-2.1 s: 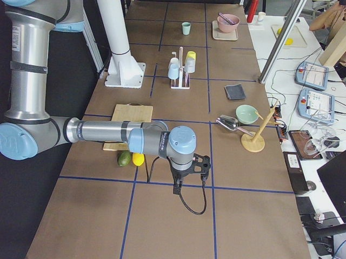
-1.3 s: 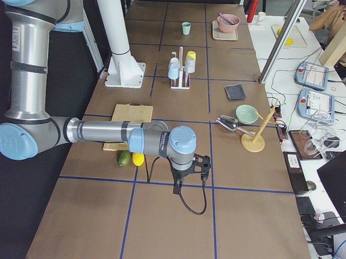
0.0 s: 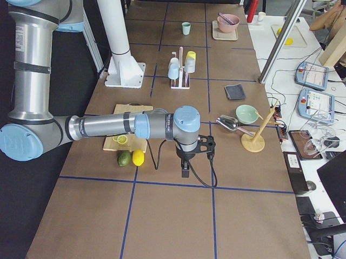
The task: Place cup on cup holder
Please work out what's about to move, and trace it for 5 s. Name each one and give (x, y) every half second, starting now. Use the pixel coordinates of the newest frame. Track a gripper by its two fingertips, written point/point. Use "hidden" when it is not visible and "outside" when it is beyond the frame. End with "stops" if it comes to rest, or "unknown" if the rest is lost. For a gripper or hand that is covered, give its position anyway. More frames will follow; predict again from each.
robot's left gripper: outside outside (203, 5)/(200, 10) (200, 20)/(196, 25) (198, 25)/(194, 30) (196, 25)/(193, 30) (195, 26)/(191, 31) (191, 26)/(188, 31) (188, 28)/(184, 34) stops
robot's right gripper: (186, 156)/(186, 175) (186, 140)/(190, 155) (191, 124)/(198, 135) (187, 125)/(196, 135) (185, 123)/(195, 131) (182, 127)/(195, 134) (181, 129)/(194, 136) (181, 130)/(192, 138) (181, 132)/(192, 141) (184, 135)/(195, 144) (183, 137)/(194, 146)

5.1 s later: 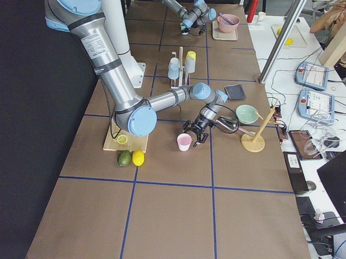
pink cup: (184, 142) (184, 142) (184, 142) (184, 142) (183, 142) (187, 138) (192, 122) (198, 104) (201, 92) hidden hidden
mint green cup: (185, 29) (190, 24) (194, 20) (201, 25) (207, 29) (203, 31) (195, 32) (187, 34) (181, 37) (179, 40) (178, 44)
robot's left gripper: (185, 28)/(182, 33) (186, 26)/(183, 29) (195, 21)/(190, 24) (206, 24)/(200, 26) (210, 32)/(203, 34) (208, 34)/(200, 37) (194, 37)/(186, 40) (191, 31)/(183, 34) (186, 37)/(178, 39) (184, 41)/(176, 43) (184, 45)/(176, 46)
robot's right gripper: (182, 137)/(193, 147) (179, 138)/(190, 148) (177, 140)/(188, 149) (177, 142)/(187, 151) (176, 143)/(187, 151) (180, 140)/(189, 147) (186, 119)/(195, 125) (194, 101)/(203, 106) (198, 84)/(207, 89) (200, 75)/(210, 79) (201, 64)/(210, 69)

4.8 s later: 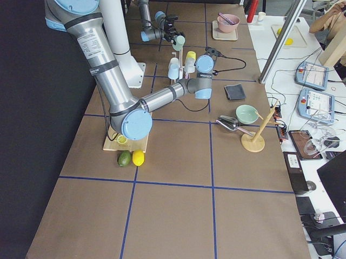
mint green cup: (178, 43) (178, 45) (177, 48) (176, 50) (176, 53) (175, 56) stops
robot's left gripper: (184, 44)/(176, 45) (184, 46)/(177, 48) (183, 49)/(175, 50) (182, 50)/(174, 51) (183, 47)/(172, 49) (186, 41)/(175, 43) (190, 33)/(179, 36) (196, 31)/(186, 35) (199, 29)/(191, 33) (203, 19)/(197, 24) (203, 9)/(203, 13)
robot's right gripper: (202, 68)/(211, 72) (197, 62)/(206, 67) (191, 57)/(200, 61) (189, 56)/(198, 60) (189, 54)/(198, 57) (188, 55)/(197, 59) (187, 56)/(195, 60) (187, 57)/(196, 60) (189, 57)/(197, 61) stops

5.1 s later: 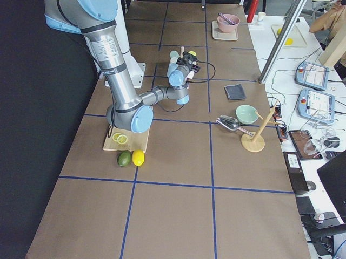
robot's left gripper: (203, 7)/(203, 12) (199, 1)/(198, 7) outside/(192, 1) outside stops
robot's right gripper: (186, 59)/(197, 64) (186, 55)/(197, 62) (195, 57)/(206, 67) (213, 92)/(218, 107) (220, 126)/(218, 143) (212, 156)/(210, 174) (202, 171)/(200, 191) (192, 171)/(189, 191) (187, 176)/(184, 196) (184, 181)/(183, 202) (187, 179)/(186, 200)

